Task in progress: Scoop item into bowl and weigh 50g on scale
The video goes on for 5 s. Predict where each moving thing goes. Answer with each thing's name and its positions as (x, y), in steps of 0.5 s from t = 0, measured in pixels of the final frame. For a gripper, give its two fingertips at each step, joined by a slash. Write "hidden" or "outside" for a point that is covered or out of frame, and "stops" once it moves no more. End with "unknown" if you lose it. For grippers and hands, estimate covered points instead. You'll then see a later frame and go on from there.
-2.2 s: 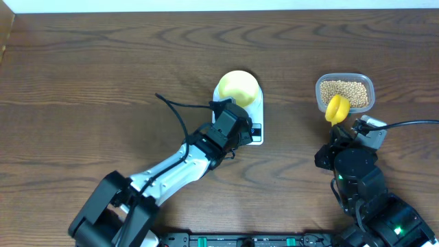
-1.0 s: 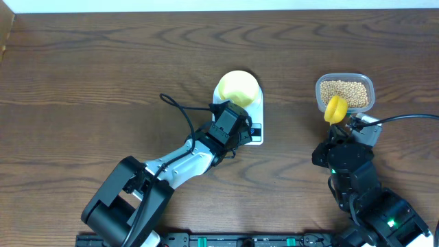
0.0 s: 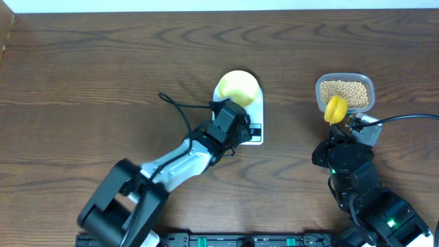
yellow scoop: (335, 112) (333, 110) (312, 91) (290, 96) (289, 111) (294, 128) (298, 142) (301, 141) (304, 140) stops
robot's left gripper: (244, 127)/(245, 127) (220, 115)/(221, 115) (145, 95)/(150, 93) (143, 97)/(151, 94) (135, 120)/(167, 111) (161, 128)/(192, 129) (159, 127)/(191, 141) (166, 124)/(193, 148) (167, 126)/(192, 152) (171, 126)/(192, 155) (170, 129)/(192, 157)
robot's right gripper: (332, 127)/(332, 127) (330, 124)/(330, 124) (309, 104)/(309, 104) (298, 102)/(298, 102) (272, 133)/(272, 133) (298, 155)/(298, 155) (306, 152)/(306, 152) (311, 151)/(311, 151) stops

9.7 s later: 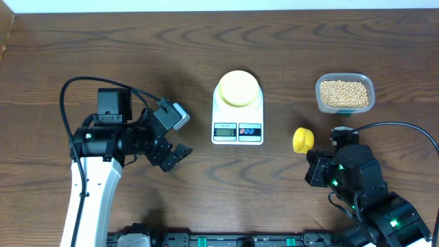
yellow scoop: (304, 142) (304, 142) (304, 142) (304, 144) (305, 145) (308, 138) (312, 120) (341, 76) hidden hidden (357, 85)
robot's right gripper: (309, 153)/(309, 153) (309, 153)/(309, 153) (309, 153)/(309, 153) (310, 156)/(310, 156) (310, 156)/(310, 156) (313, 152)/(313, 152) (312, 131)/(312, 131) (343, 86)/(343, 86) (357, 59)/(357, 59) (358, 78)/(358, 78) (353, 80)/(353, 80)

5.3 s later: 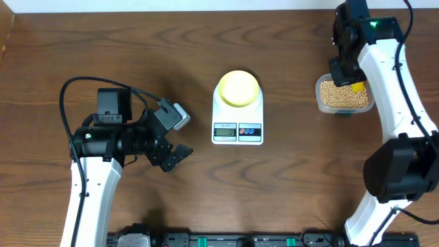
yellow scoop: (355, 84) (369, 84) (366, 84) hidden hidden hidden hidden hidden hidden (346, 93) (346, 93)
robot's right gripper: (352, 79)/(352, 79) (385, 78)/(385, 78) (369, 82)/(369, 82) (360, 87)/(360, 87) (359, 89)/(359, 89) (361, 89)/(361, 89) (351, 92)/(351, 92) (348, 92)/(348, 92) (348, 94)/(348, 94) (349, 96)/(349, 96) (346, 100)/(346, 100)

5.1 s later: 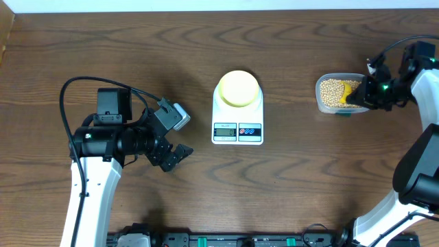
yellow scoop: (346, 93) (353, 91) (357, 91) (361, 88) (358, 82) (346, 76) (306, 71) (277, 68) (264, 73) (253, 76) (249, 77)
robot's right gripper: (348, 99)/(348, 99) (361, 98)/(361, 98) (369, 100)/(369, 100) (374, 98)/(374, 98) (372, 93)/(372, 93) (359, 87)/(359, 87) (319, 80)/(319, 80) (289, 79)/(289, 79) (277, 82)/(277, 82) (266, 81)/(266, 81) (265, 83)/(265, 83)

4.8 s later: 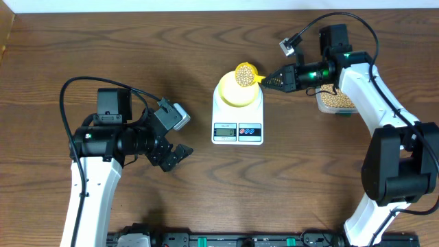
yellow scoop: (248, 75) (249, 79) (242, 85) (244, 84) (245, 80) (251, 76) (248, 72) (245, 69) (297, 61) (348, 67) hidden
robot's right gripper: (263, 82)/(263, 82) (261, 86)/(261, 86) (255, 91)/(255, 91) (255, 92)/(255, 92) (256, 87)/(256, 87) (261, 85)/(261, 85) (257, 86)/(257, 86) (254, 83)/(254, 83) (320, 71)/(320, 71) (353, 89)/(353, 89) (349, 93)/(349, 93)

